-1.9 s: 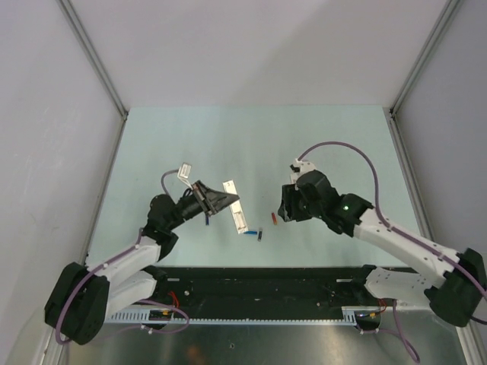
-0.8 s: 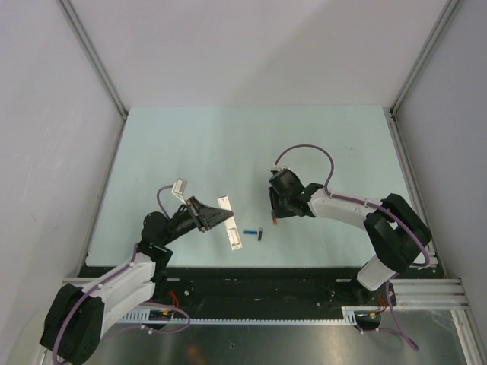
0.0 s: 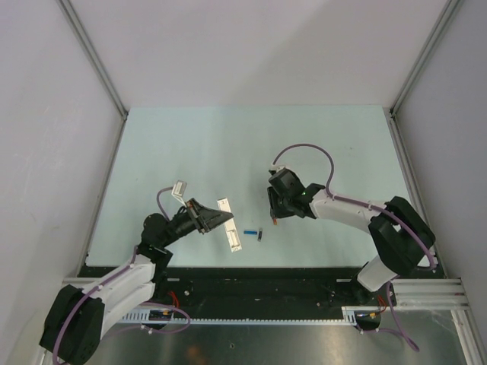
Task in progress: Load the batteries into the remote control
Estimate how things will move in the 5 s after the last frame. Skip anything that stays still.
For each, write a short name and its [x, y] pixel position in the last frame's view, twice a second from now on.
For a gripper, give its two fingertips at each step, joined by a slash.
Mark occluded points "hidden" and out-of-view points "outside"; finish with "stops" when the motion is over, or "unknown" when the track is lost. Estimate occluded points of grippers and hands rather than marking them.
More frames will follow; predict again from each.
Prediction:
white remote control: [230, 225] [229, 225] [228, 224] [224, 223] [220, 222] stops
robot's left gripper: [231, 213]/[232, 213] [231, 213]/[232, 213] [230, 212]/[230, 212] [223, 208]/[223, 209] stops
robot's right gripper: [272, 214]/[279, 212] [271, 219]/[279, 217] [256, 226]/[263, 223] [247, 234]/[257, 227] [245, 234]/[254, 226] [248, 234]/[253, 228] [250, 229]/[253, 227] [250, 229]/[253, 226] [248, 231]/[255, 224] [252, 227]/[253, 226] [255, 220]/[255, 220]

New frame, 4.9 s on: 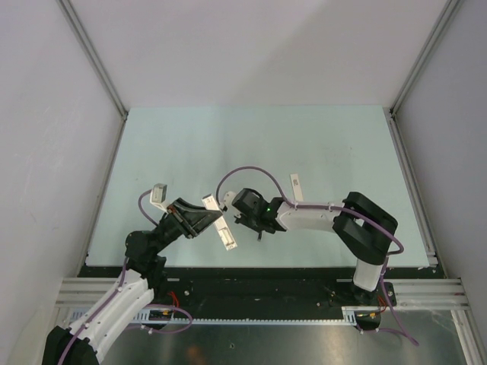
white remote control: [220, 222] [219, 222] [220, 221] [221, 220] [221, 220] [221, 220] [222, 220] [223, 220] [224, 220] [231, 217] [235, 212]
red-orange battery: hidden hidden hidden [274, 218] [274, 218] [274, 218] [274, 218] [275, 219] [276, 219] [267, 207] [258, 209]
robot's left gripper: [221, 208]/[221, 210] [221, 208]/[220, 210] [221, 209]/[220, 210] [223, 207]/[223, 208] [223, 206]/[222, 207] [223, 206]/[222, 207] [223, 207]/[223, 207] [224, 207]/[223, 207] [225, 207]/[225, 207] [235, 201]/[236, 200] [243, 194]/[244, 192]
robot's right gripper: [255, 221]/[255, 221] [254, 221]/[257, 215] [252, 213]/[262, 200] [268, 194]/[283, 189] [267, 206]/[277, 203] [266, 212]/[275, 209] [269, 215]/[276, 213] [271, 214]/[275, 213] [276, 212]/[276, 212] [264, 196]/[264, 196] [247, 201]/[247, 201]

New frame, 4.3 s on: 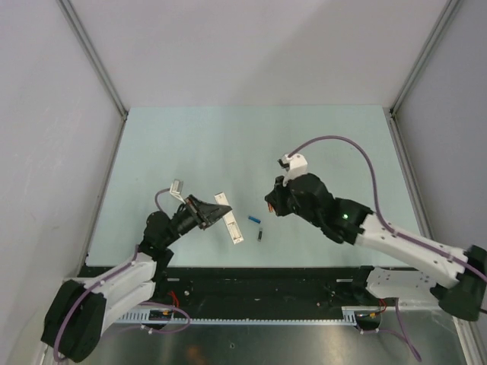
white remote control: [229, 218] [234, 213] [239, 209] [243, 204] [244, 203] [245, 202] [245, 201] [243, 201] [240, 201] stops
red-orange battery: [269, 206] [261, 208] [253, 211] [246, 213] [248, 213] [249, 213] [250, 214] [248, 214] [245, 214] hidden hidden
robot's left gripper: [229, 208]/[230, 207] [241, 193]/[242, 192] [245, 196]/[246, 193] [245, 195]/[246, 193] [246, 194]/[247, 192] [248, 193]/[249, 190] [247, 192]/[248, 189] [245, 192]/[246, 189] [242, 192]/[243, 189] [241, 191]/[242, 188] [240, 188]/[241, 185]
robot's right gripper: [269, 196]/[269, 196] [252, 202]/[252, 202] [245, 201]/[245, 201] [244, 203]/[244, 203] [245, 204]/[245, 204] [247, 206]/[247, 206] [247, 207]/[247, 207] [245, 207]/[245, 207] [242, 207]/[242, 207] stops

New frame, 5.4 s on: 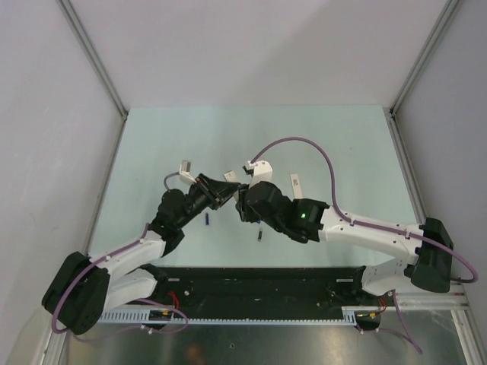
robot's left gripper: [239, 186]/[241, 184] [239, 185]/[240, 182] [238, 185]/[239, 182] [240, 187]/[240, 184] [240, 187]/[241, 184] [240, 186]/[241, 183] [240, 186]/[241, 183] [241, 187]/[241, 184] [242, 188]/[242, 186] [242, 190]/[243, 187] [245, 195]/[245, 192]
robot's right gripper: [237, 206]/[245, 203] [234, 206]/[245, 202] [233, 207]/[244, 203] [233, 209]/[244, 204] [231, 210]/[246, 204] [232, 207]/[248, 201] [232, 205]/[249, 199] [234, 203]/[250, 195] [238, 199]/[255, 191] [250, 182]/[270, 178] [248, 195]/[265, 199]

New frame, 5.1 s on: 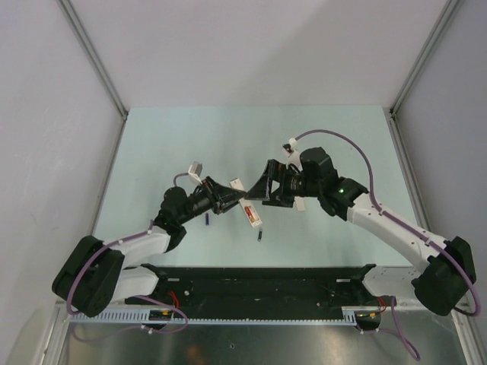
robot's left gripper: [245, 195]/[246, 192] [246, 191]/[247, 189] [246, 191]/[247, 188] [246, 190]/[246, 187] [245, 189]/[246, 186] [245, 189]/[246, 186] [245, 188]/[245, 185] [243, 186]/[244, 184] stops
robot's right gripper: [246, 196]/[262, 202] [243, 203]/[258, 210] [241, 202]/[253, 210] [242, 203]/[252, 211] [242, 204]/[252, 211] [240, 202]/[251, 212] [243, 198]/[254, 208] [243, 197]/[253, 207] [242, 200]/[251, 209] stops

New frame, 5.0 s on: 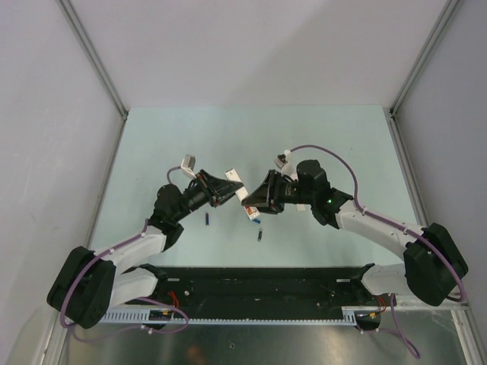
white remote control: [243, 194] [238, 198] [232, 210] [225, 220] [224, 221] [223, 222] [222, 222] [221, 218] [219, 200] [219, 196] [219, 195]
red-orange battery: [248, 207] [243, 211] [236, 223] [229, 233] [228, 234] [228, 235] [227, 235] [226, 231] [225, 214] stops
robot's left gripper: [241, 185]/[242, 183] [240, 185]/[240, 182] [232, 193]/[232, 191] [224, 210]/[224, 208] [222, 212]/[222, 211] [222, 212]/[222, 211] [222, 212]/[222, 211] [221, 209]/[221, 208] [218, 185]/[217, 185] [219, 184]/[218, 184] [219, 181]/[218, 181]
robot's right gripper: [243, 203]/[247, 207] [245, 197]/[256, 208] [260, 207]/[277, 205] [263, 224]/[275, 219] [258, 229]/[268, 226] [258, 233]/[270, 232] [254, 220]/[267, 215] [237, 204]/[250, 201] [213, 218]/[227, 215] [201, 221]/[215, 218] [201, 219]/[213, 216]

